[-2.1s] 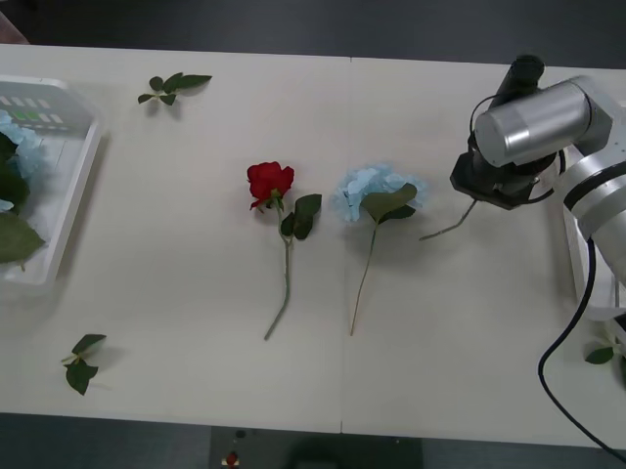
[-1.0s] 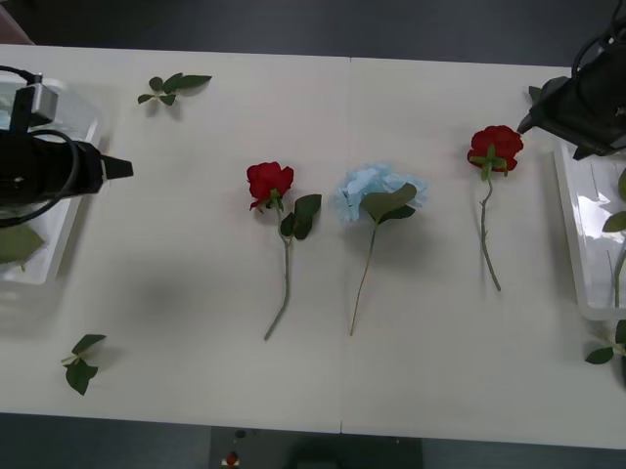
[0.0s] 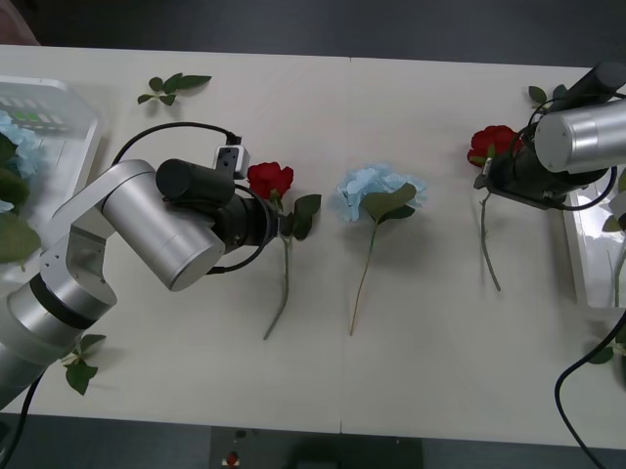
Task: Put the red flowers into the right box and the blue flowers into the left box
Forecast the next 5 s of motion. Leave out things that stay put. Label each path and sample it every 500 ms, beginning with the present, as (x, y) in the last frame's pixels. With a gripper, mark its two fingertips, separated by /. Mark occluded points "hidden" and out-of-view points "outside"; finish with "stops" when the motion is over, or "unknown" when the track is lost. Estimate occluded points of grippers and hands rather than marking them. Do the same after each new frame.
red rose with leafy stem: (284, 233) (284, 233) (284, 233) (284, 233) (278, 217) (280, 170) (321, 65) (399, 20) (469, 19) (482, 25) (483, 25)
red rose with bare stem: (492, 189) (492, 189) (496, 189) (502, 190) (589, 135) hidden hidden hidden (616, 171) stops
left gripper: (291, 226)/(264, 213) (294, 232)/(267, 221) (296, 239)/(271, 229) (292, 244)/(275, 236) (276, 233)/(271, 230) (282, 181)/(277, 178) (318, 45)/(312, 45) (397, 0)/(390, 0) (472, 0)/(465, 0) (488, 0)/(481, 0) (489, 0)/(482, 0)
right gripper: (476, 185)/(520, 201) (467, 197)/(503, 207) (488, 199)/(494, 201) (498, 194)/(504, 196) (582, 144)/(588, 146) outside outside outside outside (570, 111)/(604, 122) (534, 100)/(575, 112)

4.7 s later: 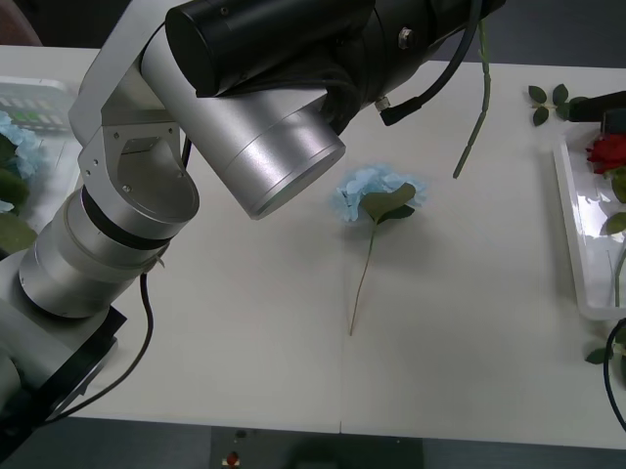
red rose with leafy stem: (483, 25) (483, 25) (479, 22) (475, 19) (471, 16) (516, 17) (565, 26) (624, 64) hidden hidden hidden
left gripper: (489, 0)/(482, 0) (489, 0)/(482, 0) (492, 0)/(479, 0) (496, 0)/(475, 0) (499, 0)/(471, 0) (502, 0)/(468, 0) (481, 7)/(442, 7) (370, 50)/(335, 48) (331, 169)/(302, 160) (335, 227)/(307, 215) (367, 244)/(337, 231)
right gripper: (570, 111)/(604, 122) (510, 92)/(557, 105) (492, 85)/(525, 95) (474, 78)/(494, 85) (457, 70)/(463, 75) (505, 71)/(509, 76) (543, 72)/(546, 77) outside outside outside outside

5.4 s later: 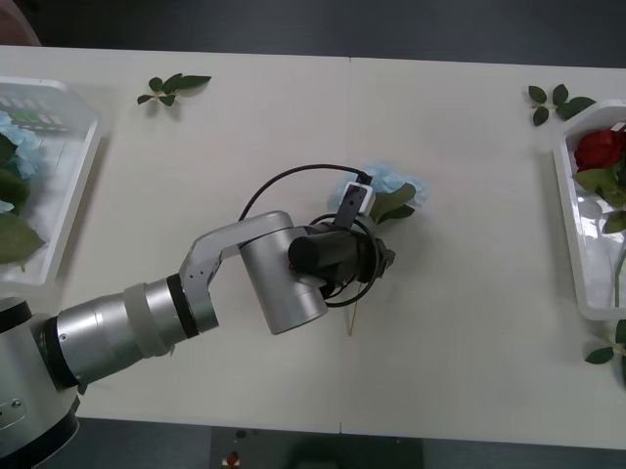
blue hydrangea flower: (378, 223) (378, 223) (379, 223) (384, 224) (381, 219) (381, 218) (381, 218) (381, 210) (342, 159) (205, 78) hidden
left gripper: (393, 258)/(362, 244) (385, 271)/(357, 258) (379, 271)/(358, 261) (369, 267)/(363, 264) (373, 264)/(360, 258) (384, 272)/(357, 258) (375, 280)/(353, 269) (365, 268)/(359, 265) (335, 218)/(328, 215) (213, 143)/(206, 140) outside
right gripper: outside (592, 161)/(596, 168) (557, 152)/(584, 168) (549, 151)/(573, 168) (550, 146)/(568, 164) (562, 126)/(561, 157) (569, 104)/(573, 169) (569, 100)/(573, 175) stops

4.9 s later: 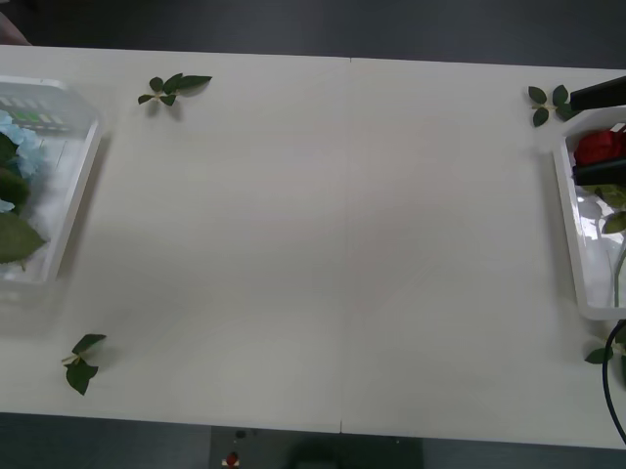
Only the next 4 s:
left gripper: outside outside outside outside (65, 204)/(24, 197) outside (130, 178)/(87, 168) (233, 198)/(178, 168) (256, 194)/(214, 153)

